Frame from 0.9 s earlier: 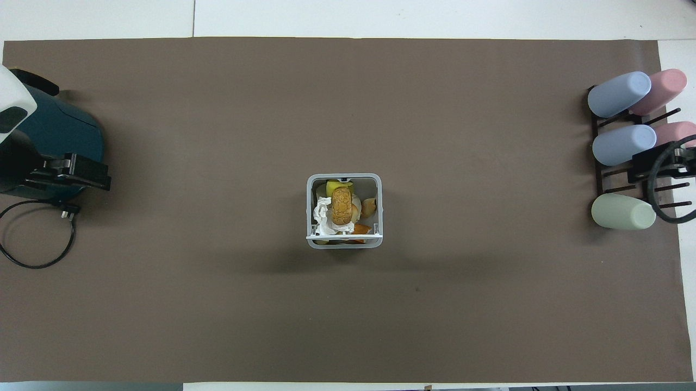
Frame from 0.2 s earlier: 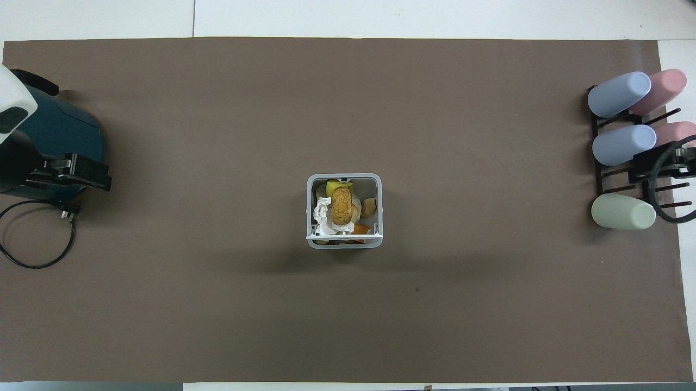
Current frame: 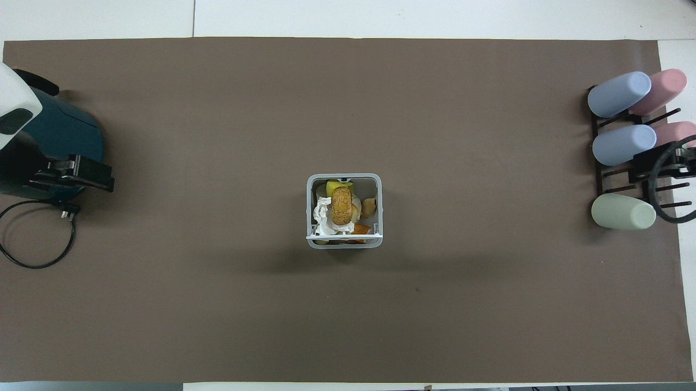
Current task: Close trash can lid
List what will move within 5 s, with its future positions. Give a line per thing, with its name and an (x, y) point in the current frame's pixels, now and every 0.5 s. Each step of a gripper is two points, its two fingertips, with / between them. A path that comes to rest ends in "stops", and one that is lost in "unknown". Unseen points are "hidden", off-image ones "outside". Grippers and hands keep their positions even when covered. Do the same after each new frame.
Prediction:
white trash can lid: (344, 238) (344, 238) (344, 238) (344, 237) (344, 224) (344, 215) stops
robot's left gripper: (106, 183)/(45, 183) (215, 220)/(192, 220) (309, 280)/(308, 280) (337, 257)/(336, 257) (330, 217)/(330, 217) (334, 198)/(334, 198) (330, 187)/(330, 187) (333, 179)/(332, 179) (334, 173)/(334, 173) (334, 173)/(334, 173) (327, 175)/(327, 175)

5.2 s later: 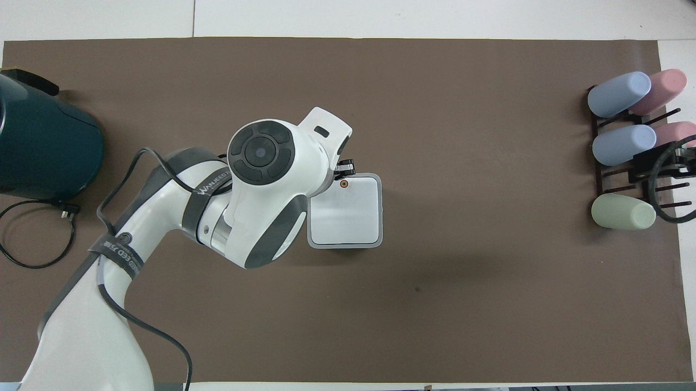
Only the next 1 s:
robot's left gripper: (308, 167)/(308, 168) (202, 158)/(177, 162) (107, 169)/(50, 174)

